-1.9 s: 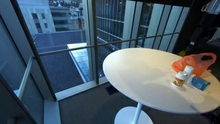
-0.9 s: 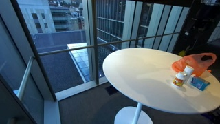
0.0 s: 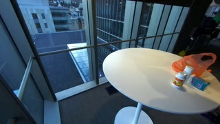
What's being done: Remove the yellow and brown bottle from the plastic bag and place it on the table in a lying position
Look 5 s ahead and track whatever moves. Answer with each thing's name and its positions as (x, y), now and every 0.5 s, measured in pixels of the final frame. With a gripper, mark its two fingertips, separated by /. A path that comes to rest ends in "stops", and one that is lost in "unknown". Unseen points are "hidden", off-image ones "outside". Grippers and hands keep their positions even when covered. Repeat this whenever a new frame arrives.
gripper: (206, 45)/(193, 44) (206, 50)/(192, 49) (204, 52)/(191, 51) (204, 52)/(191, 52) (205, 57)/(192, 56) (201, 63)/(190, 63) (197, 65)/(186, 65) (192, 66)/(183, 66) (189, 65)/(184, 65) (192, 59)/(186, 59) (196, 57)/(190, 57)

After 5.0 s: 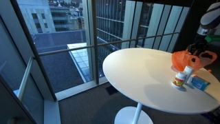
yellow and brown bottle: hidden (201, 61) (207, 64) (211, 69) (209, 73) (203, 74) (195, 71) (190, 69) stops
orange plastic bag: (191, 61) (185, 63) (184, 63) (186, 63) (185, 62) (184, 62) (180, 61) (178, 60) stops
gripper: (196, 57)/(190, 57) (205, 61)/(200, 62) (215, 64)/(210, 65) outside/(217, 71) (218, 73)/(213, 75) (210, 76)/(205, 77) (200, 72)/(195, 73) (193, 68)/(188, 69) (194, 70)/(189, 71) (194, 71)/(189, 72) (198, 67)/(189, 69)

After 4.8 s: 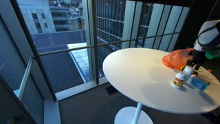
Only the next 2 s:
gripper: (196, 70)/(189, 72) (201, 62)/(192, 64) (210, 55)/(200, 56) outside/(213, 50) outside

